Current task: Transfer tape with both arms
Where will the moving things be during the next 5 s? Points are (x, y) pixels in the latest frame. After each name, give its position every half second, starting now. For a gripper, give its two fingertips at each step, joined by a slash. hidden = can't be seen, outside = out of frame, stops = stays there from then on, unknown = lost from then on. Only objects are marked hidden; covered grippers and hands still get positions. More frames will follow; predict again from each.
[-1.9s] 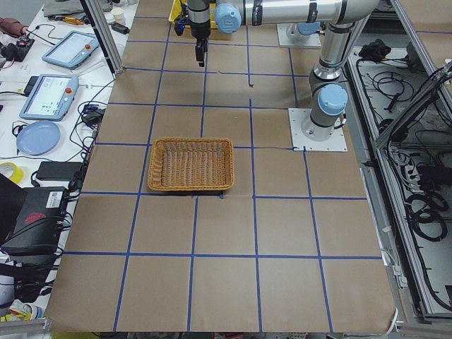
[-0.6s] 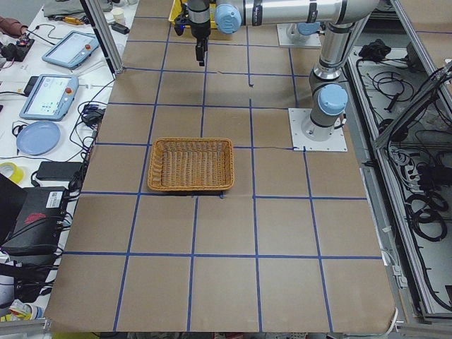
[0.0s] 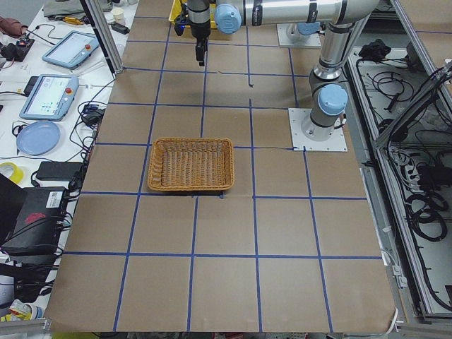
yellow tape roll: hidden hidden hidden hidden hidden hidden hidden hidden hidden (186, 36) (186, 46)
robot's right gripper: outside outside outside outside outside (206, 11)/(203, 4) (206, 12)/(205, 10) (200, 2)/(199, 0) outside (186, 25)/(186, 23) (183, 55)/(183, 53)

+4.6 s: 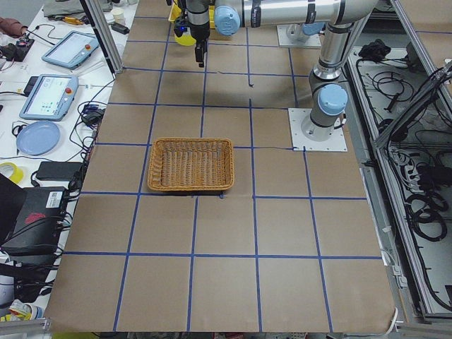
yellow tape roll: (186, 36) (186, 48) (186, 60) (186, 70) (186, 70) (186, 70) (186, 70) (186, 70) (183, 70) (180, 71) (176, 76)
robot's left gripper: (202, 68)/(205, 54) (202, 68)/(205, 54) (203, 69)/(206, 54) (199, 66)/(202, 52) (189, 64)/(191, 49) (188, 65)/(189, 51) (184, 73)/(186, 60) (182, 79)/(184, 65) (184, 82)/(186, 72) (185, 79)/(186, 76) (174, 83)/(174, 80)
robot's right gripper: (185, 31)/(185, 29) (184, 59)/(184, 57) (185, 65)/(184, 62) (186, 49)/(183, 39) (200, 8)/outside outside stops

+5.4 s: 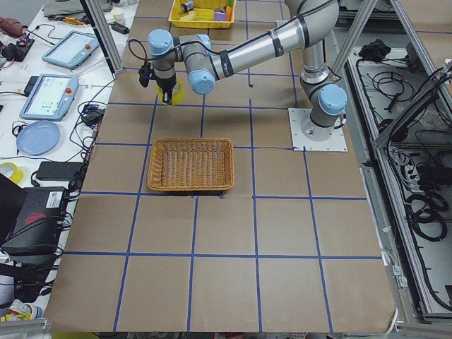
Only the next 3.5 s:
yellow tape roll: (170, 92) (186, 125) (201, 157) (201, 159) stops
robot's left gripper: (170, 104)/(171, 100) (184, 146)/(185, 141) (199, 170)/(200, 165) (196, 175)/(198, 165) (177, 149)/(180, 132) (182, 101)/(184, 85) (198, 69)/(201, 55) (205, 63)/(207, 49)

